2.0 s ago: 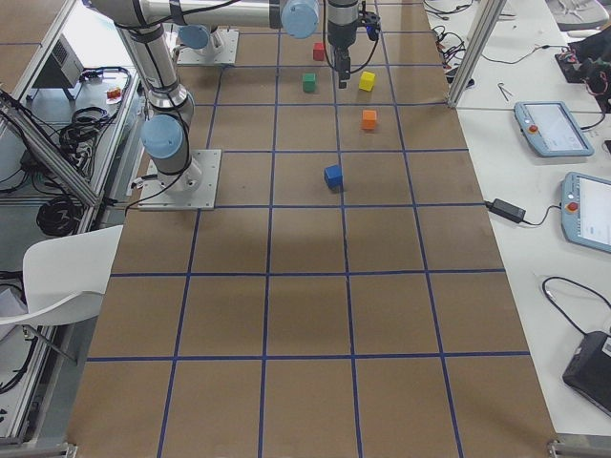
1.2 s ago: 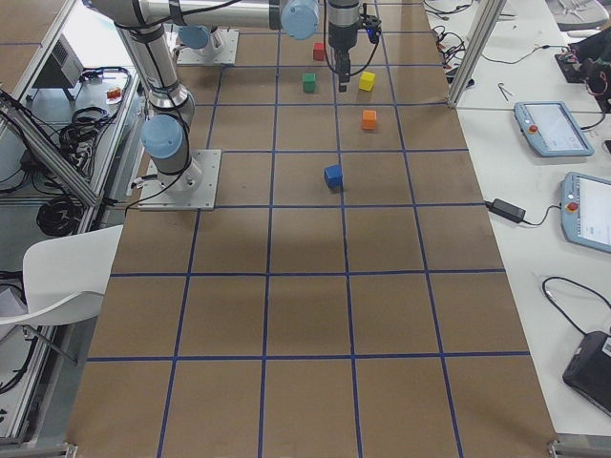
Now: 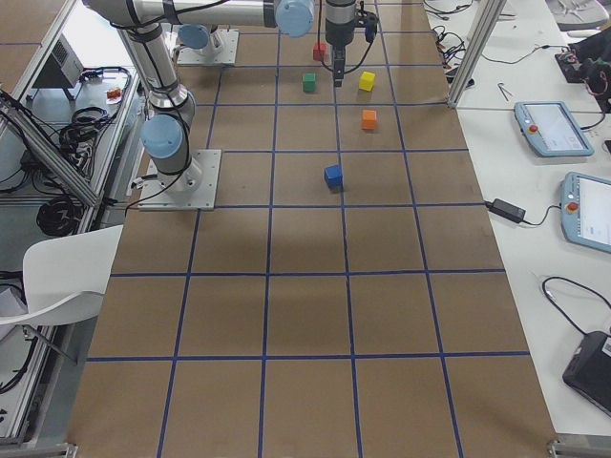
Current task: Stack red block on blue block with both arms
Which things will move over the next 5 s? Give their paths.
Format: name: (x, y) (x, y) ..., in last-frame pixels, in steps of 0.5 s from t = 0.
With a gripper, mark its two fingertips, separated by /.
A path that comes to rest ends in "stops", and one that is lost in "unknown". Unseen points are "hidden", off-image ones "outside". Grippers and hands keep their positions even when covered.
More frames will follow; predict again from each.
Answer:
red block: (319, 52) (319, 52) (319, 52) (319, 51) (320, 51) (321, 51) hidden (342, 91) (340, 95) (338, 99) (338, 100)
robot's left gripper: outside outside/(319, 0) (323, 10)/(319, 23) (320, 33)/(316, 45) (320, 45)/(316, 57) (322, 49)/(319, 56) (340, 52)/(339, 60) (345, 81)/(345, 89) (339, 94)/(338, 102) (344, 80)/(343, 95) (348, 38)/(348, 52)

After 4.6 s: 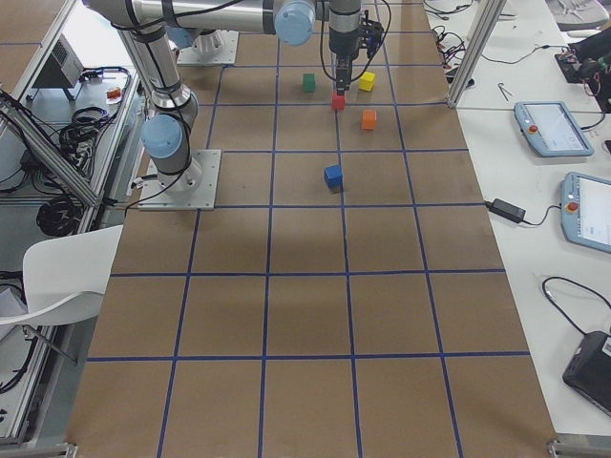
red block: (338, 100) (338, 100) (338, 100) (338, 100) (338, 100) (338, 100) (338, 100) (340, 98) (342, 95) (344, 92) (343, 112)
robot's left gripper: (346, 74)/(346, 88) (348, 24)/(347, 37) outside outside stops
robot's right gripper: (342, 76)/(341, 95) (342, 77)/(340, 96) (349, 74)/(350, 93) (351, 76)/(353, 93) (346, 75)/(346, 92) (343, 83)/(344, 100) (338, 89)/(339, 105) (336, 92)/(337, 107) (337, 95)/(337, 105) (343, 87)/(343, 97) (347, 97)/(348, 108)

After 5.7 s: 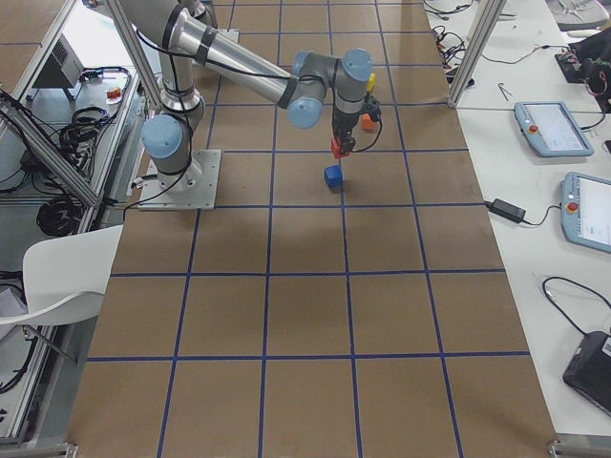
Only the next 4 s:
red block: (340, 148) (336, 159) (336, 162) stops
robot's right gripper: (337, 142)/(341, 154) (333, 155)/(339, 166) (332, 158)/(338, 169) (332, 160)/(337, 172) (331, 159)/(338, 173) (333, 150)/(343, 170) (337, 122)/(344, 143) (339, 87)/(343, 107) (336, 83)/(338, 102)

